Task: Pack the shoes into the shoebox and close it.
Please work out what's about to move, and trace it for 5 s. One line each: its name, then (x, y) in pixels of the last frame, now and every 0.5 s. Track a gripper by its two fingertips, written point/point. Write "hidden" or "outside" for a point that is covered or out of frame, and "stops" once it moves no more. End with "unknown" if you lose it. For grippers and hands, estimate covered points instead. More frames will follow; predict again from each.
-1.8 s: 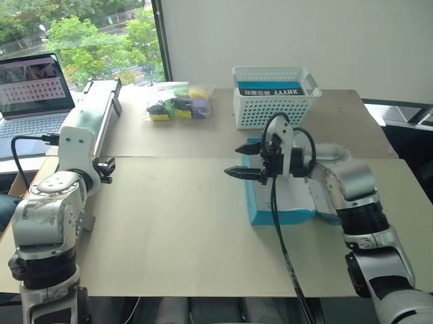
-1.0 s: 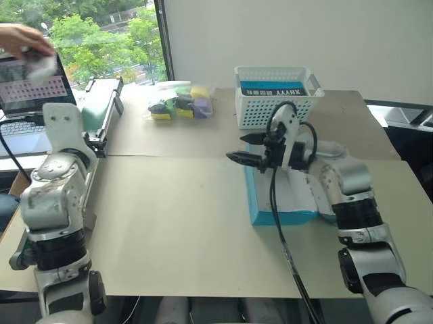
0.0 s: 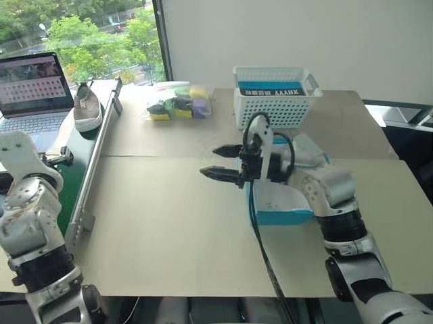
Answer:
grey sneaker with white sole: (87, 109) (77, 132) (67, 158) (82, 158) (126, 142) (174, 124) (207, 113) (217, 109) (228, 102) (253, 104) (279, 137)
left gripper: (33, 148)/(66, 148) (43, 142)/(72, 143) (52, 149)/(69, 156) (71, 144)/(85, 152) (115, 126)/(127, 132) (164, 105)/(173, 110) (197, 94)/(205, 98) (207, 91)/(214, 94) (208, 86)/(216, 90) (188, 99)/(201, 104) (183, 111)/(198, 117)
right gripper: (200, 171)/(212, 151) (188, 180)/(200, 157) (193, 179)/(205, 157) (197, 178)/(211, 157) (209, 156)/(221, 141) (223, 129)/(232, 122) (227, 114)/(236, 112) (219, 113)/(229, 110) (226, 106)/(234, 103) (254, 104)/(261, 102) (280, 136)/(286, 133)

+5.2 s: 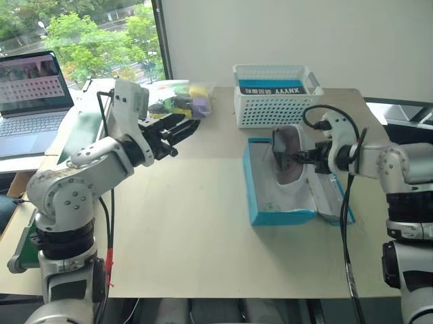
grey sneaker with white sole: (290, 159) (294, 176) (287, 176) (281, 176) (283, 177) (281, 178) (283, 178) (284, 179) (285, 179) (281, 178) (281, 178)
grey sneaker with white sole: hidden hidden hidden (91, 85) (92, 98) (83, 119) (80, 131) (79, 142) (116, 113) (185, 86) (219, 97)
left gripper: (185, 115)/(200, 121) (183, 115)/(199, 121) (161, 120)/(178, 126) (139, 126)/(156, 131) (75, 146)/(105, 148) (51, 159)/(82, 161) (57, 161)/(83, 164) (65, 160)/(85, 163) (110, 126)/(123, 130) (177, 102)/(191, 105) (206, 111)/(221, 115)
right gripper: (290, 158)/(295, 155) (292, 174)/(298, 170) (263, 157)/(274, 145) (233, 140)/(250, 120) (187, 143)/(203, 122) (158, 175)/(172, 148) (158, 178)/(172, 152) (162, 178)/(176, 154) (168, 133)/(188, 127) (215, 95)/(224, 94) (230, 61)/(236, 76)

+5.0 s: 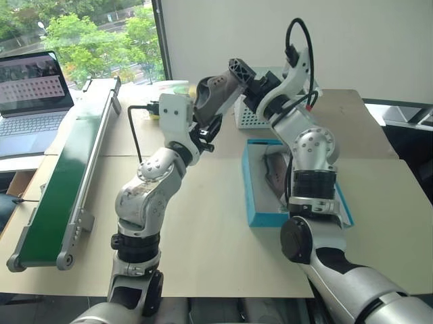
grey sneaker with white sole: (281, 178) (281, 178) (281, 178) (281, 178) (281, 178) (280, 186) (278, 187) (280, 186) (285, 187) (282, 186) (281, 186)
grey sneaker with white sole: (219, 97) (225, 98) (245, 103) (279, 117) (276, 167) (270, 192) (268, 199) (270, 200) (275, 199) (272, 198) (270, 198)
blue shoebox with hinged lid: (287, 182) (287, 182) (287, 182) (287, 182) (287, 182) (286, 188) (285, 190) (286, 191) (292, 192) (289, 191) (289, 190)
left gripper: (206, 111)/(221, 115) (206, 117)/(229, 123) (188, 134)/(217, 141) (177, 134)/(204, 140) (174, 131)/(200, 134) (186, 134)/(211, 143) (204, 162)/(222, 184) (213, 178)/(223, 207) (229, 175)/(233, 206) (236, 166)/(238, 195) (231, 170)/(232, 200)
right gripper: (230, 61)/(236, 76) (234, 69)/(240, 80) (249, 77)/(255, 84) (273, 94)/(280, 95) (272, 147)/(277, 147) (260, 174)/(267, 172) (252, 181)/(258, 171) (258, 171)/(270, 160) (299, 199)/(310, 194) (313, 253)/(319, 253) (326, 227)/(331, 228)

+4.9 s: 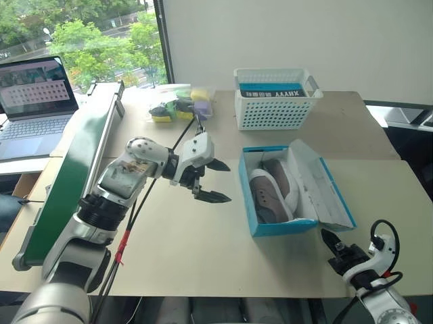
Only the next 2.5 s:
blue shoebox with hinged lid: (288, 190) (293, 188) (298, 184) (281, 187) (275, 190) (275, 190)
right gripper: (321, 229)/(325, 230) (346, 218)/(351, 218) (368, 200)/(374, 199) (309, 194)/(314, 193) (275, 195)/(280, 193) (268, 197)/(273, 195)

